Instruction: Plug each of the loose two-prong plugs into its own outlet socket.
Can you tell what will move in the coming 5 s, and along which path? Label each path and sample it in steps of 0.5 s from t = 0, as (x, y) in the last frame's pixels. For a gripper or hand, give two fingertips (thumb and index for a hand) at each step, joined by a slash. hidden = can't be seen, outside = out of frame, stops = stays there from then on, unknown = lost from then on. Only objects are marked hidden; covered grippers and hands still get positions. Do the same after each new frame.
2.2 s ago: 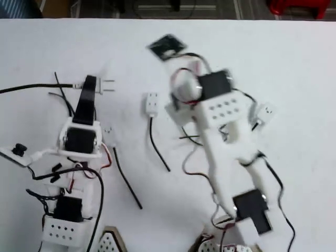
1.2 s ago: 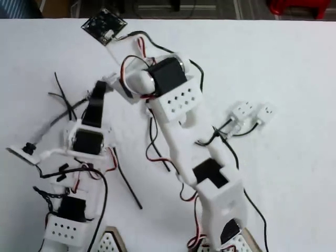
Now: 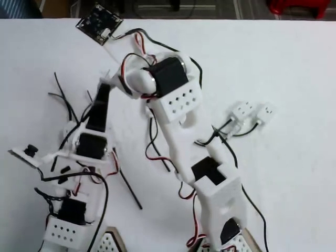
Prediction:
white two-prong plug with black cord: (97, 99) (97, 99) (98, 99) (79, 106) (54, 117) (53, 118) (54, 118) (53, 118) (58, 119) (69, 121) (80, 116)
white outlet socket with black cord: (153, 114) (153, 114) (153, 114) (153, 114) (153, 114) (153, 115) (155, 116) (158, 114) (159, 113) (157, 119) (156, 121)
left gripper: (106, 84)/(103, 92) (106, 85)/(104, 92) (108, 86)/(105, 93) (87, 94)/(86, 100) (59, 104)/(58, 110) (57, 106)/(57, 111) (58, 106)/(58, 111) (58, 106)/(57, 111) (64, 105)/(62, 111) (80, 105)/(76, 110) (92, 111)/(86, 114)
right gripper: (109, 83)/(116, 77) (110, 82)/(117, 76) (126, 73)/(134, 68) (146, 76)/(157, 73) (155, 92)/(170, 90) (143, 109)/(158, 103) (141, 116)/(153, 106) (140, 117)/(149, 106) (157, 111)/(166, 103) (189, 107)/(199, 101) (215, 114)/(225, 109)

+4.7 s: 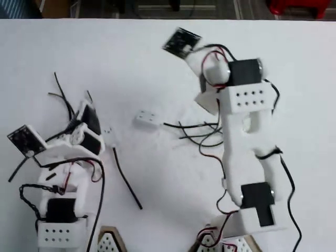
white two-prong plug with black cord: (74, 122) (84, 113) (108, 92) (124, 103) (133, 108) (132, 110) (130, 112) (129, 113) (130, 112) (132, 111) (128, 109)
left gripper: (87, 105)/(81, 110) (96, 114)/(89, 117) (124, 94)/(117, 96) (142, 103)/(133, 105) (152, 108)/(140, 109) (152, 109)/(139, 111) (150, 112)/(137, 112) (149, 114)/(135, 114) (152, 112)/(135, 110) (131, 98)/(111, 101) (97, 86)/(78, 96)
right gripper: (202, 105)/(213, 100) (223, 121)/(234, 114) (243, 137)/(252, 126) (264, 144)/(272, 133) (269, 149)/(278, 137) (268, 150)/(277, 139) (268, 150)/(277, 139) (269, 151)/(278, 139) (265, 150)/(273, 138) (235, 141)/(244, 130) (183, 135)/(191, 123)

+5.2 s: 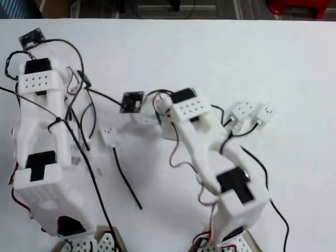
white two-prong plug with black cord: (125, 108) (122, 106) (129, 90) (165, 43) (173, 44) (213, 28) stops
white outlet socket with black cord: (154, 122) (153, 118) (162, 100) (193, 64) (200, 64) (220, 50) stops
white outlet socket with curved black cord: (260, 119) (260, 119) (260, 119) (260, 119) (260, 119) (260, 119) (260, 119) (260, 119) (250, 118) (239, 117) (229, 117)
right gripper: (165, 137)/(172, 123) (141, 123)/(148, 110) (152, 104)/(158, 93) (194, 69)/(202, 55) (201, 71)/(212, 44) (249, 52)/(273, 24) (286, 85)/(312, 81) (266, 108)/(281, 113) (251, 105)/(265, 108) (235, 102)/(249, 104) (219, 100)/(233, 100)
human hand: outside outside outside (260, 250)/(278, 245) (297, 250)/(302, 243) outside outside outside outside outside outside

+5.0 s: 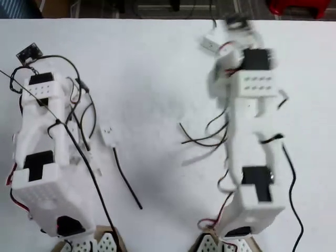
white outlet socket with curved black cord: (229, 117) (215, 135) (202, 153) (188, 171) (187, 172) (185, 173) (186, 173) (187, 171) (183, 175) (179, 180) (175, 184)
left gripper: (88, 91)/(70, 103) (88, 91)/(70, 103) (88, 91)/(70, 103) (88, 91)/(70, 103) (88, 91)/(70, 103) (88, 91)/(70, 103) (88, 91)/(70, 103) (88, 91)/(70, 103) (88, 91)/(70, 103) (83, 90)/(66, 103) (79, 89)/(62, 102)
right gripper: (219, 100)/(233, 100) (206, 118)/(219, 117) (194, 136)/(206, 135) (181, 154)/(192, 152) (169, 166)/(182, 160) (165, 172)/(177, 164) (169, 168)/(181, 161) (174, 163)/(186, 157) (158, 179)/(171, 172) (150, 196)/(163, 186) (145, 210)/(157, 197)

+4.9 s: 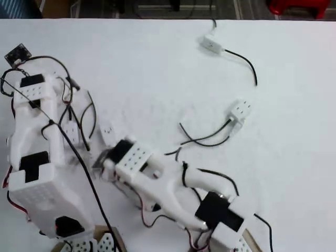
white outlet socket with curved black cord: (175, 183) (174, 187) (180, 182) (180, 182) (179, 181) (178, 181) (174, 185) (170, 188) (170, 181) (174, 171) (183, 156)
right gripper: (146, 208)/(158, 195) (142, 218)/(153, 206) (161, 181)/(172, 170) (178, 165)/(189, 156) (168, 178)/(178, 167) (157, 191)/(167, 178) (148, 199)/(157, 185) (142, 200)/(151, 186) (144, 192)/(152, 179) (152, 177)/(161, 166) (171, 152)/(181, 144)

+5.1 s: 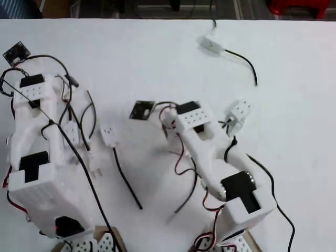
white outlet socket with curved black cord: (185, 153) (211, 132) (213, 132) (212, 130) (213, 123) (220, 116) (205, 118) (175, 126) (157, 131) stops
white outlet socket with black cord: (235, 116) (236, 112) (236, 111) (237, 111) (236, 110) (233, 110) stops
left gripper: (78, 86)/(62, 100) (78, 86)/(62, 100) (78, 86)/(62, 100) (78, 86)/(62, 100) (78, 86)/(62, 100) (78, 86)/(62, 100) (78, 86)/(62, 100) (78, 86)/(62, 100) (74, 82)/(59, 97) (66, 71)/(51, 88) (60, 64)/(46, 83)
right gripper: (175, 147)/(185, 140) (219, 138)/(228, 129) (227, 141)/(236, 131) (205, 136)/(216, 128) (196, 128)/(208, 121) (198, 119)/(210, 113) (186, 116)/(198, 112) (164, 118)/(177, 114) (161, 99)/(181, 97) (189, 49)/(222, 51) (205, 19)/(247, 24)

